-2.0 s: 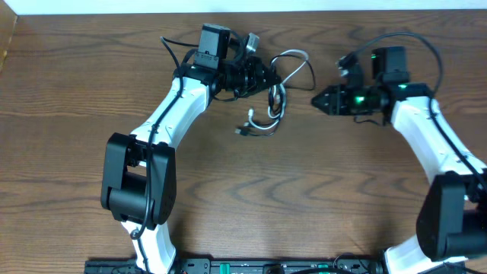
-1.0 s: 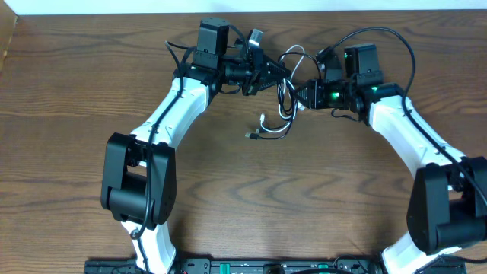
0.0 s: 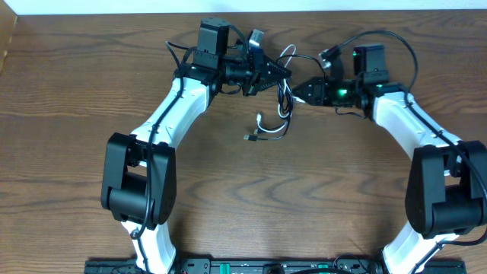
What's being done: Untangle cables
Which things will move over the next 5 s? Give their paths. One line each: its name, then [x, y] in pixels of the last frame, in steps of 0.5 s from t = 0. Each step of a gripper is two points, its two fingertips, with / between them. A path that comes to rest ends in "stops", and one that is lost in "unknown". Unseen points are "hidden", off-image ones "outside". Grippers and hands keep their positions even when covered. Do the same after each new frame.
white cable: [282, 97] [269, 76] [272, 67] [277, 67] [284, 68] [292, 59] [291, 66] [288, 69] [285, 73] [286, 79] [288, 83]
black cable: [288, 91] [277, 72] [283, 58] [285, 57] [289, 58] [298, 61] [293, 64] [290, 67] [286, 72] [284, 77] [286, 79]
black cable: [280, 107] [272, 84] [278, 72] [282, 72] [288, 74] [295, 62] [293, 69] [290, 72] [286, 77] [285, 83] [287, 87]
robot's left gripper: [290, 74]/[290, 73] [277, 49]/[277, 48] [277, 32]/[277, 31] [277, 32]/[277, 31] [274, 36]/[274, 35] [270, 61]/[271, 60] [267, 77]/[268, 76] [263, 81]/[264, 81] [259, 87]/[260, 87] [269, 93]/[270, 92] [280, 96]/[280, 95]
robot's right gripper: [293, 91]/[300, 92] [279, 104]/[289, 106] [277, 93]/[290, 92] [271, 85]/[277, 85] [289, 90]/[289, 90] [313, 69]/[313, 69] [314, 57]/[314, 57] [315, 53]/[315, 53] [314, 49]/[314, 49] [291, 50]/[291, 50] [295, 50]/[295, 50]

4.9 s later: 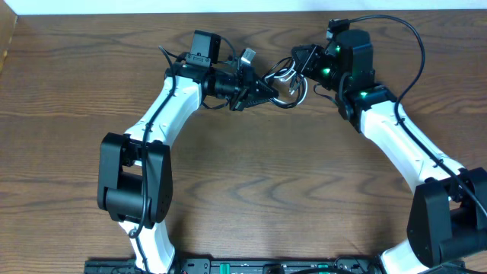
white cable: [289, 82] [283, 84] [275, 79] [265, 73] [266, 72] [251, 90] [246, 96] [249, 93] [249, 82] stops
black cable: [286, 79] [285, 78] [279, 73] [271, 70] [272, 68] [255, 79] [250, 91] [251, 85] [252, 71] stops
black cable: [288, 87] [287, 86] [279, 81] [267, 80] [266, 81] [254, 93] [248, 100] [252, 93] [254, 82] stops
robot's left gripper: [278, 95]/[279, 94] [294, 88]/[294, 87] [291, 57]/[292, 56] [285, 45]/[286, 44] [269, 51]/[270, 50] [244, 72]/[245, 71] [225, 96]/[226, 95] [232, 92]/[232, 91] [242, 67]/[241, 66] [249, 69]/[249, 67] [250, 69]/[250, 68]
robot's right gripper: [294, 51]/[294, 51] [294, 55]/[294, 55] [293, 58]/[293, 58] [278, 55]/[291, 67] [297, 63]/[317, 79] [270, 86]/[290, 91] [267, 93]/[288, 97] [266, 101]/[287, 106] [259, 94]/[279, 98] [246, 85]/[262, 92] [249, 88]/[267, 97]

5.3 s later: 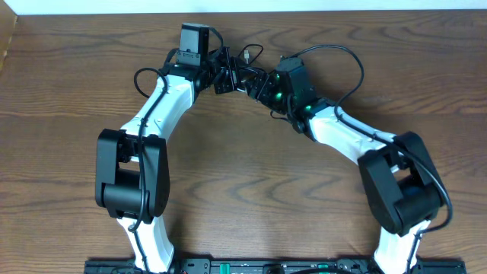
white cable: [247, 81] [248, 81] [250, 84] [243, 80] [255, 81] [254, 80] [259, 79] [256, 89] [253, 85] stops
black cable: [251, 68] [250, 68] [249, 73] [242, 67] [256, 69] [256, 62] [262, 68] [257, 75] [257, 66] [256, 61] [256, 61]
black cable: [253, 81] [253, 82] [255, 87] [258, 84] [268, 82] [259, 87] [262, 93] [260, 94] [257, 92] stops
robot's left gripper: [250, 69]/[250, 68] [251, 69]/[250, 68] [246, 75]/[246, 74] [220, 72]/[220, 70] [244, 55]/[244, 55] [262, 47]/[262, 47] [255, 49]/[255, 48] [253, 49]/[256, 49] [255, 30]/[266, 30] [242, 52]/[253, 52] [242, 66]/[252, 63]
robot's right gripper: [247, 82]/[263, 92] [249, 82]/[255, 86] [258, 103]/[259, 103] [306, 102]/[307, 103] [348, 94]/[349, 95] [333, 90]/[363, 95] [318, 81]/[343, 80] [305, 81]/[329, 77] [291, 75]/[311, 73] [311, 73]/[334, 81] [325, 75]/[350, 85]

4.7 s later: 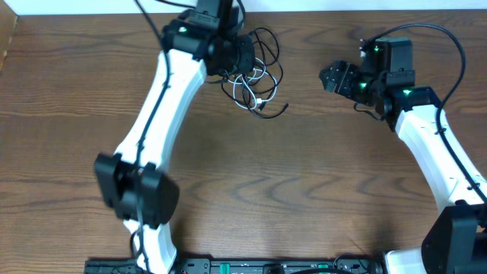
white cable: [251, 83] [251, 83] [253, 86] [245, 88] [237, 99] [245, 105] [254, 114] [256, 116] [257, 119] stops
black cable: [256, 61] [257, 61] [257, 59] [251, 57] [257, 65] [259, 50] [252, 49] [256, 59] [259, 69] [259, 76] [261, 86]
black cable: [256, 90] [256, 90] [256, 90] [247, 85] [251, 96] [256, 95] [259, 101] [267, 110] [275, 120] [279, 123] [279, 122]
robot's left gripper: [244, 64]/[254, 62] [243, 68]/[253, 66] [249, 74]/[250, 74] [243, 31]/[245, 31] [273, 9]/[274, 9] outside outside outside [248, 5]/[249, 4] [260, 23]/[261, 22] [253, 35]/[254, 34]
robot's right gripper: [322, 74]/[346, 84] [326, 75]/[351, 85] [326, 75]/[352, 85] [321, 70]/[346, 78] [299, 68]/[321, 68] [286, 75]/[308, 71] [280, 79]/[301, 74] [288, 65]/[306, 58] [276, 68]/[285, 53] [256, 65]/[262, 55] [260, 54]/[260, 54]

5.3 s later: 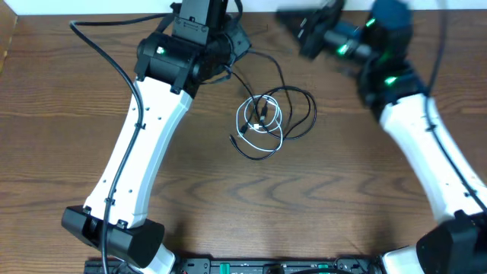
black cable: [263, 91] [267, 108] [264, 109] [263, 110] [262, 104] [260, 97] [291, 78] [371, 41] [429, 35] [473, 43] [466, 53]
robot's left gripper: [231, 46]/[240, 40] [218, 47]/[234, 39] [201, 65]/[221, 57] [189, 66]/[208, 57] [189, 66]/[208, 57] [188, 69]/[208, 60] [188, 69]/[207, 60] [188, 68]/[208, 60] [188, 67]/[208, 59] [189, 62]/[208, 53] [191, 53]/[210, 45]
robot's right gripper: [282, 7]/[282, 7] outside [301, 31]/[319, 25] [271, 82]/[282, 72] [261, 96]/[269, 88] [260, 93]/[260, 93] [288, 12]/[288, 12] outside outside outside outside

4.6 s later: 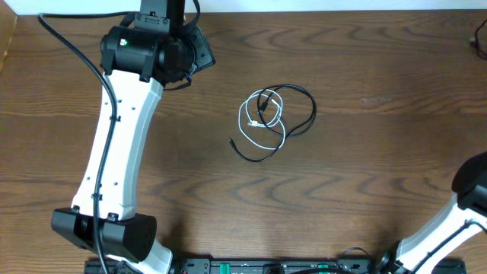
white cable: [263, 117] [263, 117] [263, 117] [263, 117] [263, 117] [263, 117] [263, 117] [261, 123] [272, 95] [250, 84] [229, 73]
black cable: [482, 41] [466, 54] stops
black cable: [279, 120] [279, 120] [279, 120] [279, 120] [279, 120] [279, 120] [279, 120] [279, 120] [275, 113] [269, 108] [263, 103]
robot's left gripper: [189, 62]/[208, 53] [192, 52]/[210, 43] [193, 51]/[212, 42] [216, 58]/[233, 54] [255, 101]/[271, 99] [276, 123]/[294, 120] [283, 125]/[288, 124] [281, 130]/[282, 130] [269, 69]/[270, 69] [234, 17]/[235, 17] outside
robot's right gripper: outside outside outside [411, 31]/[439, 50] [381, 44]/[413, 58] [381, 45]/[413, 59] [379, 46]/[412, 60] [365, 47]/[397, 59] [326, 52]/[359, 58] [302, 55]/[334, 57] [288, 60]/[313, 54]

